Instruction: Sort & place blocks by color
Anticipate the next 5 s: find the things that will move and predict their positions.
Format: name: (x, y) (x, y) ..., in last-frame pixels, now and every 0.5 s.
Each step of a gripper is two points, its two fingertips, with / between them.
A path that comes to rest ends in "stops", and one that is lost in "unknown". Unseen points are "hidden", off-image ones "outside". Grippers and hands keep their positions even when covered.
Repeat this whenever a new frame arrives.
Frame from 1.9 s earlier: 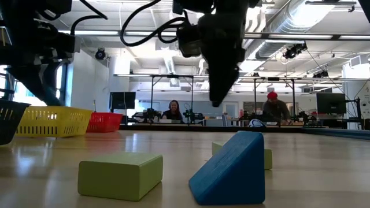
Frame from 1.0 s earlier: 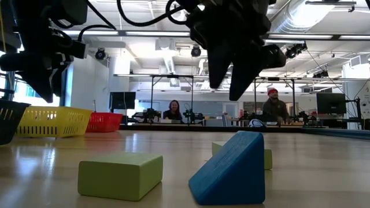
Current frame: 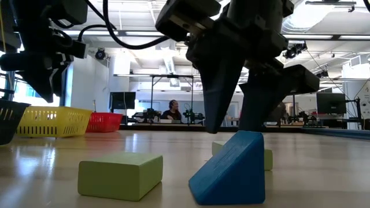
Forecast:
green rectangular block: (242, 155) (243, 154) (244, 149) (250, 145) (232, 135) (190, 108) (177, 75) (163, 42) (157, 14) (161, 2) hidden
robot's left gripper: (60, 96)/(53, 102) (60, 96)/(53, 102) (60, 96)/(53, 102) (61, 96)/(53, 102) (62, 96)/(55, 102) (64, 96)/(57, 102) (68, 96)/(61, 101) (105, 65)/(104, 69) (136, 44)/(137, 45) (156, 12)/(156, 2) outside
robot's right gripper: (215, 138)/(240, 146) (214, 137)/(239, 144) (225, 135)/(249, 140) (232, 161)/(258, 163) (238, 156)/(239, 156) (164, 106)/(165, 107) (145, 72)/(146, 72) (147, 43)/(148, 44) (153, 18)/(153, 19) outside outside

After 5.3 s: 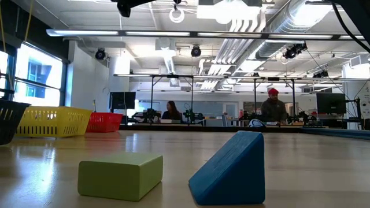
green rectangular block: hidden (151, 5) (141, 26) (124, 61) hidden hidden hidden hidden hidden hidden hidden
robot's left gripper: outside (158, 2)/outside (149, 32)/(150, 31) (121, 69)/(122, 69) (111, 92)/(112, 93) (95, 102)/(96, 103) (94, 104)/(97, 106) (95, 106)/(101, 107) (98, 107)/(103, 106) (96, 105)/(99, 104) (94, 95)/(96, 91)
robot's right gripper: outside outside (152, 1)/(156, 9) (169, 21)/(173, 26) (186, 46)/(190, 50) (198, 55)/(200, 61) (207, 52)/(204, 62) (219, 37)/(211, 53) outside/(191, 7) outside/(191, 9) (224, 92)/(210, 102)

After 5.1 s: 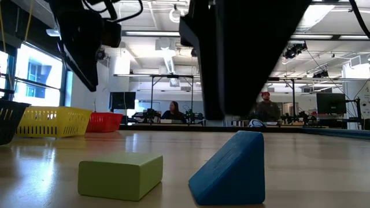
blue triangular block: (231, 170) (227, 169) (227, 170) (224, 169) (188, 139) (133, 91) hidden hidden hidden hidden hidden
robot's left gripper: (95, 91)/(96, 87) (93, 85)/(93, 79) (82, 86)/(80, 80) (55, 86)/(49, 80) (22, 73)/(7, 64) outside outside outside outside outside outside
robot's right gripper: (230, 115)/(215, 118) (240, 158)/(222, 150) (241, 199)/(219, 180) (225, 189)/(215, 180) (207, 157)/(202, 153) (144, 89)/(147, 92) (66, 59)/(73, 63) (54, 48)/(61, 52) (58, 84)/(68, 87) (75, 82)/(90, 87) (121, 87)/(130, 87)

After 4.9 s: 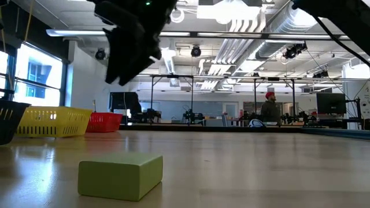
plain wooden block: hidden hidden hidden hidden hidden hidden hidden hidden hidden (311, 97) (241, 13)
robot's right gripper: (108, 82)/(119, 84) (183, 90)/(182, 82) (199, 67)/(196, 55) (225, 78)/(219, 65) (307, 76)/(310, 68) (363, 108)/outside outside outside outside (294, 103)/(299, 109) outside/(227, 10)

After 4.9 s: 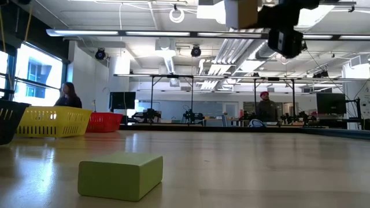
robot's right gripper: (232, 6)/(233, 21) outside outside outside outside outside outside outside outside outside outside

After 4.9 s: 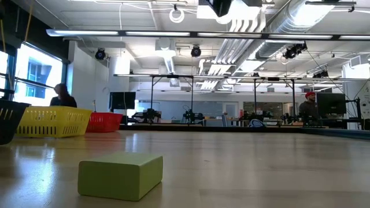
green rectangular block: (120, 176) (120, 176) (120, 176) (120, 176) (120, 176) (120, 176) (120, 174) (114, 168) (91, 136) (42, 51) hidden
robot's right gripper: outside outside/(154, 16) (123, 14)/(133, 57) (108, 71)/(125, 100) (93, 25)/(124, 68) (108, 109)/(139, 126) (117, 170)/(146, 165) (112, 184)/(134, 176) (100, 168)/(115, 166) outside/(24, 38) outside

